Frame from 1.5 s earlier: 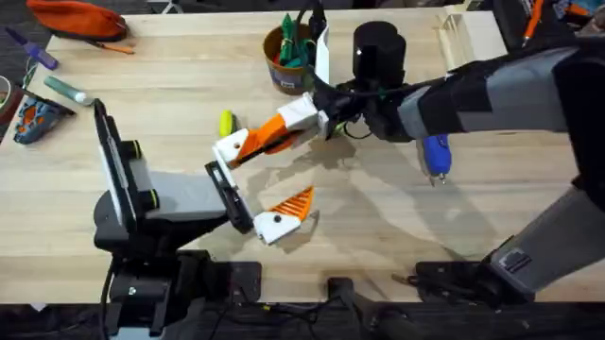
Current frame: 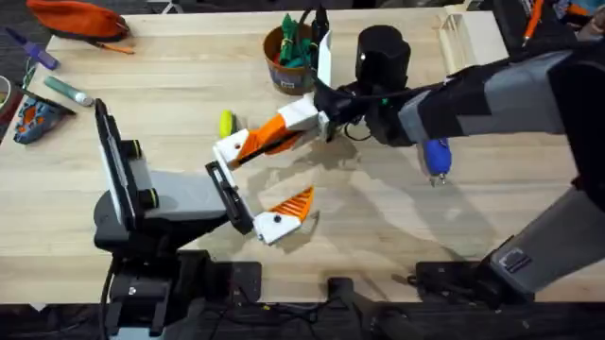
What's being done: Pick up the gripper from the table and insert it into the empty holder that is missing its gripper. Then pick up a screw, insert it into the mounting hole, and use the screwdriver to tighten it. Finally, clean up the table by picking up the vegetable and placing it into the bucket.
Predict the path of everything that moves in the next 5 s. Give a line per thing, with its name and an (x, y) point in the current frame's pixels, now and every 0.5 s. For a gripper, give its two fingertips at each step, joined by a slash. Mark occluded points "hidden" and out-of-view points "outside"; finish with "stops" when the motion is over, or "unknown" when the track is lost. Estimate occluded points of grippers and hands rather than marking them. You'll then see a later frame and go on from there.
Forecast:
right gripper: (253, 144)/(264, 151) (252, 137)/(266, 150) (250, 130)/(268, 149) (253, 125)/(272, 146) (263, 115)/(276, 135) (279, 108)/(292, 129) (309, 123)/(338, 135) (322, 115)/(365, 105) (324, 121)/(363, 104) (320, 132)/(344, 119) (324, 129)/(341, 121)

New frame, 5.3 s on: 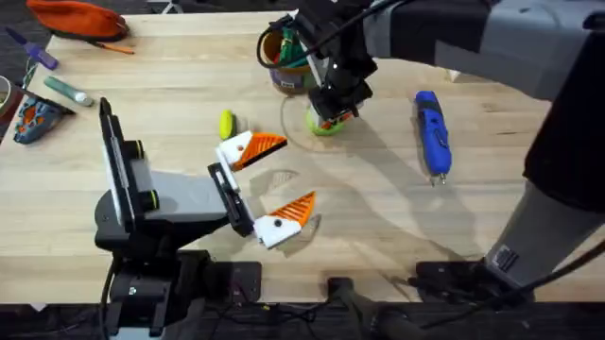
right gripper: (327, 127)/(338, 122) (329, 126)/(336, 123) (330, 126)/(336, 123) (328, 103)/(335, 100) (303, 112)/(310, 109) (272, 129)/(278, 127) (241, 147)/(247, 144) (239, 151)/(244, 148) stops

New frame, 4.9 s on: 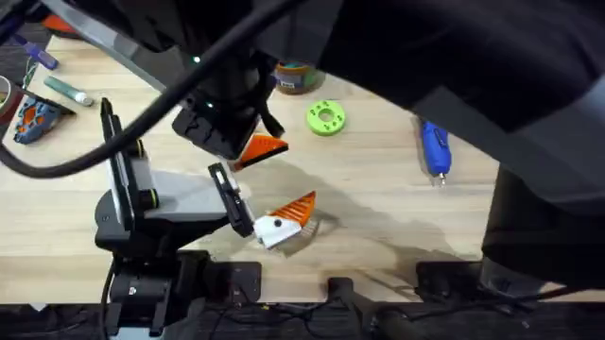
right gripper: (237, 152)/(243, 149) (238, 152)/(243, 149) (238, 152)/(244, 149) (238, 151)/(244, 148) (238, 151)/(244, 148) (238, 151)/(244, 148) (238, 151)/(244, 148) (239, 146)/(245, 143) (242, 135)/(248, 130) (245, 123)/(251, 117) (297, 107)/(313, 97)

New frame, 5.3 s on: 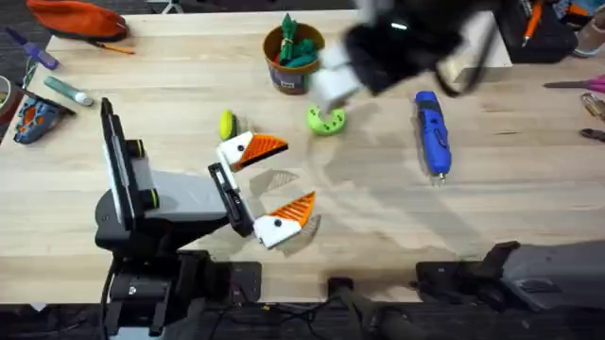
orange ribbed gripper finger: (261, 149) (261, 149) (261, 149) (261, 149) (261, 149) (272, 166) stops
small black screw: (241, 148) (241, 148) (241, 148) (241, 148) (241, 148) (251, 169) stops
left gripper: (287, 145)/(315, 190) (287, 145)/(315, 190) (287, 145)/(315, 190) (287, 145)/(315, 190) (287, 145)/(315, 190) (298, 160)/(304, 170) stops
right gripper: (325, 116)/(354, 102) (430, 120)/(500, 122) (439, 116)/(506, 119) (439, 116)/(506, 119) (439, 116)/(506, 119) (439, 116)/(506, 119) (434, 117)/(501, 118) (425, 120)/(487, 120) (416, 124)/(471, 123) (406, 127)/(455, 126) (402, 131)/(454, 127)

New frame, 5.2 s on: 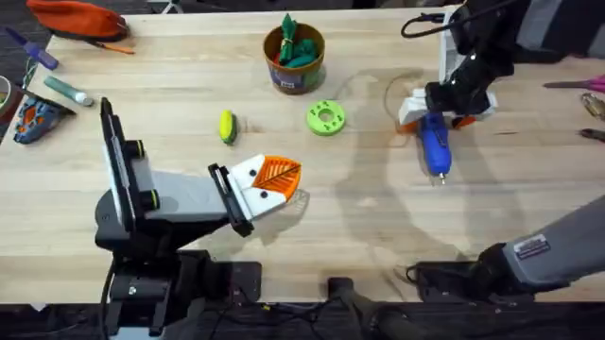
blue electric screwdriver: (434, 135) (435, 135) (435, 135) (435, 135) (447, 98) (454, 50) (422, 21) (371, 19) (304, 31) (268, 45) (262, 54)
right gripper: (401, 132)/(454, 127) (416, 130)/(448, 127) (419, 133)/(448, 127) (419, 133)/(448, 127) (432, 84)/(463, 88) (442, 23)/(472, 27) (415, 0)/(448, 0) (362, 0)/(388, 0) (283, 6)/(304, 0) (243, 24)/(261, 7) (240, 48)/(254, 18)

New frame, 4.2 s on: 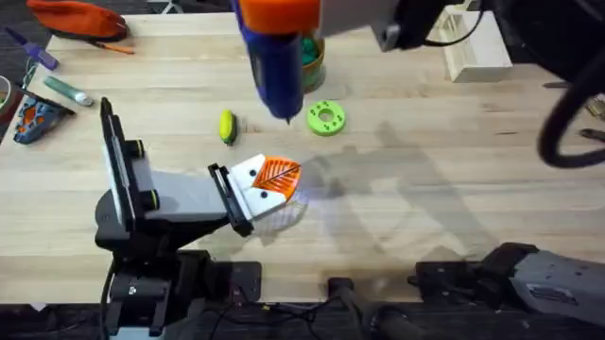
blue electric screwdriver: (272, 40) (266, 48) (260, 57) (253, 66) (228, 78) (216, 88) (217, 94) (212, 85) (210, 86) (208, 89) (206, 92)
right gripper: (244, 9)/(265, 0) (242, 33)/(258, 11) (239, 57)/(251, 22) (237, 81)/(244, 33) (216, 104)/(222, 53) (212, 122)/(216, 66) (217, 131)/(221, 72) (210, 123)/(215, 64) (207, 122)/(212, 65) (204, 123)/(210, 67) (202, 126)/(208, 71)

